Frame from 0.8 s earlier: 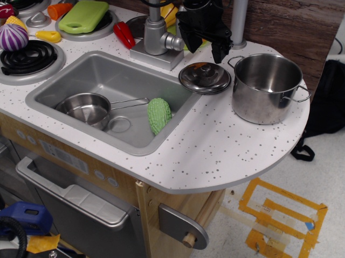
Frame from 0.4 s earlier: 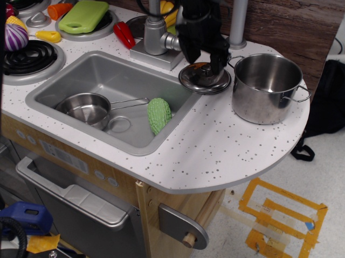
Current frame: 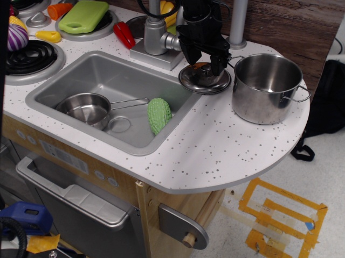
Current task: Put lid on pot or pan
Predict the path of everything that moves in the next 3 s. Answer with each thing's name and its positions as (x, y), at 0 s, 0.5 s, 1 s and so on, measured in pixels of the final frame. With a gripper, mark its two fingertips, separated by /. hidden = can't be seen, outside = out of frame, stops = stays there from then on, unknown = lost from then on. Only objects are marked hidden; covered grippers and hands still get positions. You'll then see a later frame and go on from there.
round steel lid: (205, 78) (205, 78) (205, 78) (206, 78) (203, 71) (203, 49) (221, 42)
black robot gripper: (192, 65)/(217, 75) (195, 69)/(214, 77) (198, 74)/(210, 78) (200, 76)/(210, 79) (198, 68)/(208, 71) (199, 43)/(210, 46) (217, 33)/(229, 37)

